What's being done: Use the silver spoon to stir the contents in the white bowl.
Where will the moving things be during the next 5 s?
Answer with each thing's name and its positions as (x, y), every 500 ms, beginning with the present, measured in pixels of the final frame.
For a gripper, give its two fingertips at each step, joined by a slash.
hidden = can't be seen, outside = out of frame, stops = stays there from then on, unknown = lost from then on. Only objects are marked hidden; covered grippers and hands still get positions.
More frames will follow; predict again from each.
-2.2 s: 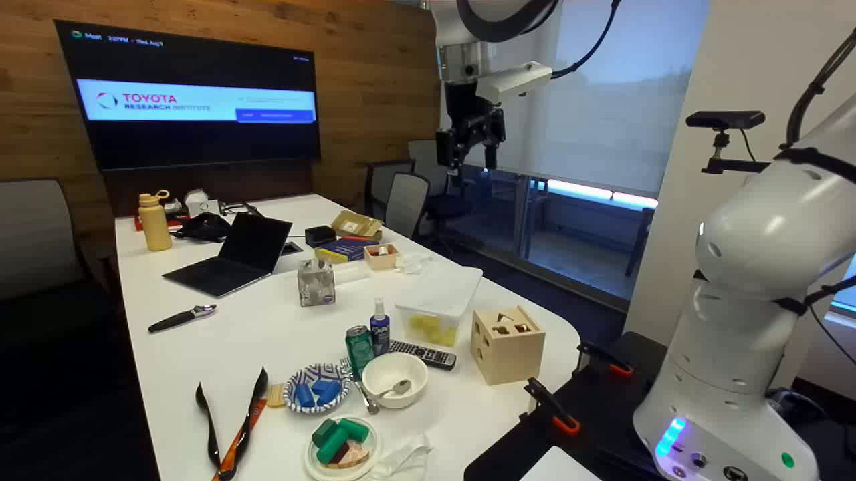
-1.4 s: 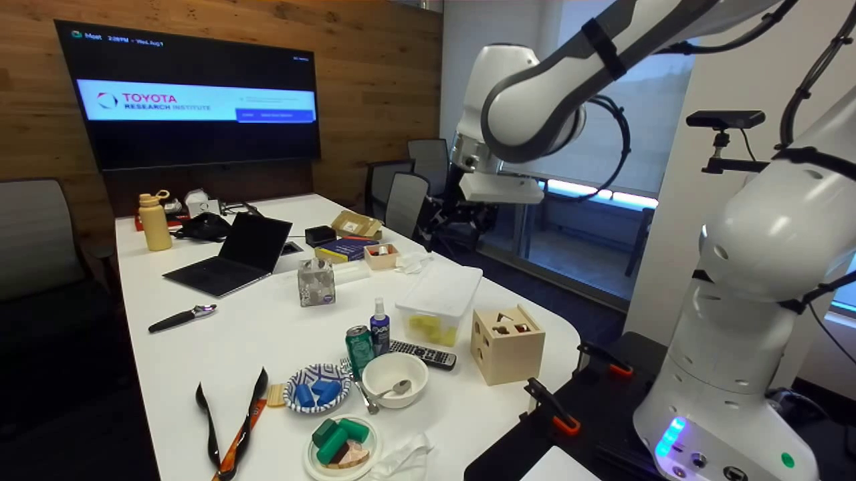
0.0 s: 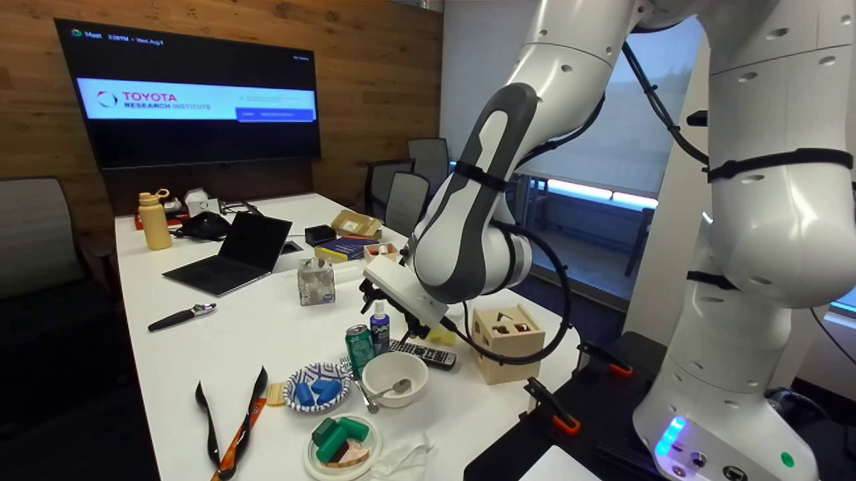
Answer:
gripper: (403, 338)/(368, 311) (393, 373)/(360, 344) (386, 393)/(356, 364) (387, 403)/(361, 374) (379, 407)/(363, 386) (365, 401)/(361, 396) (355, 404)/(354, 403) (378, 397)/(377, 396) (361, 390)/(360, 389) (326, 372)/(325, 370) (357, 365)/(356, 364)

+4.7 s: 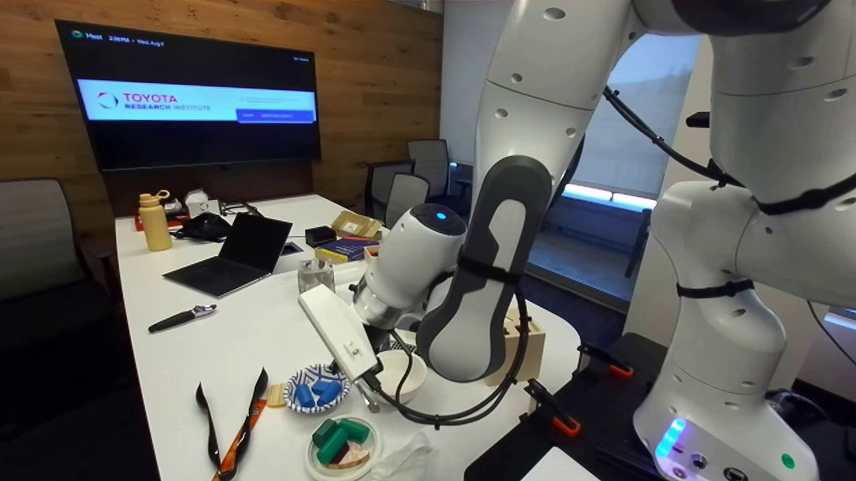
silver spoon: hidden hidden (342, 311) (331, 319) (363, 318) (375, 338) (387, 358) (397, 373) (396, 369) (387, 376) (385, 371)
gripper: (335, 367)/(335, 365) (351, 368)/(350, 366) (320, 314)/(319, 313) (290, 316)/(289, 315) (349, 306)/(349, 304) (393, 334)/(392, 333) (390, 361)/(389, 360) (386, 361)/(385, 360) (385, 356)/(384, 354) (378, 366)/(377, 365) (374, 362)/(373, 361)

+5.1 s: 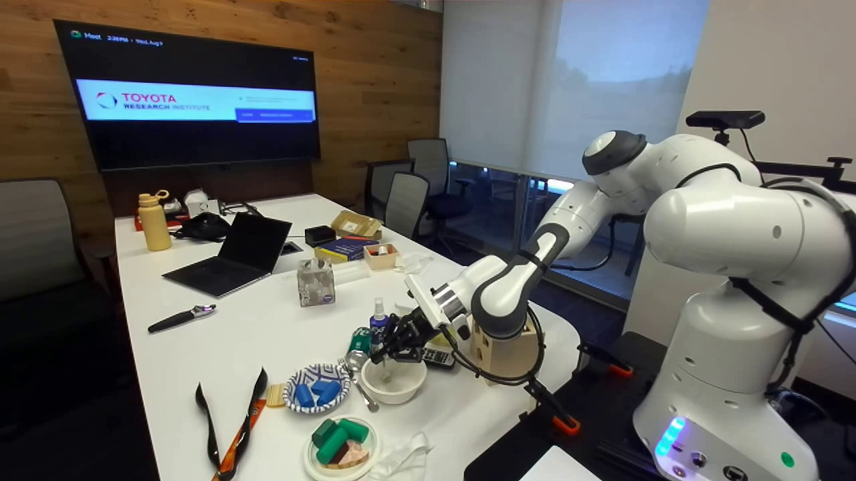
silver spoon: (385, 370) (390, 362) (385, 366) (387, 361) (397, 360) (397, 370) (392, 369) (394, 359) (393, 359) (391, 359) (396, 354)
gripper: (374, 362)/(374, 360) (379, 352)/(379, 351) (371, 364)/(370, 363) (372, 356)/(372, 355) (389, 348)/(388, 347) (384, 366)/(383, 365) (380, 365)/(379, 364) (382, 355)/(381, 354) (389, 359)/(389, 358) (378, 357)/(378, 356) (384, 350)/(383, 349)

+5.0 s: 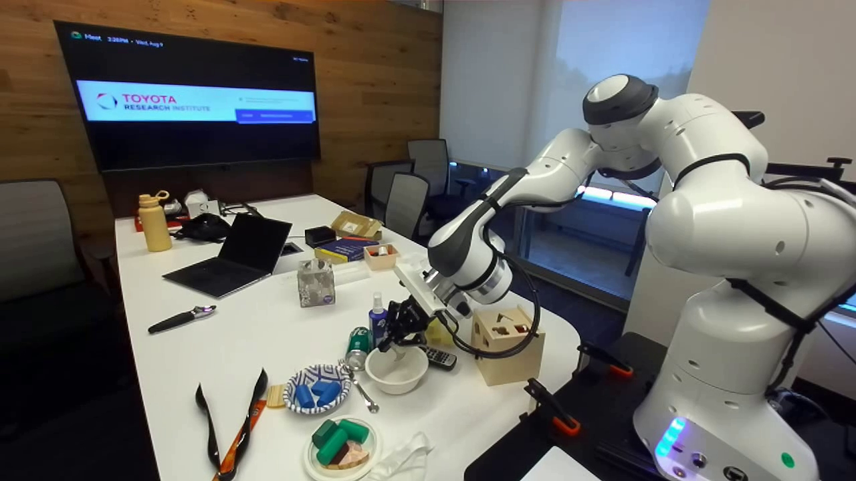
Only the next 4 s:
silver spoon: (396, 354) (392, 357) (371, 363) (373, 383) (380, 405) (384, 411) stops
gripper: (384, 350)/(383, 349) (381, 354)/(380, 353) (359, 361)/(358, 360) (371, 389)/(370, 388) (375, 405)/(374, 404) (388, 409)/(383, 405) (412, 421)/(388, 400) (407, 419)/(374, 390) (385, 400)/(349, 369)

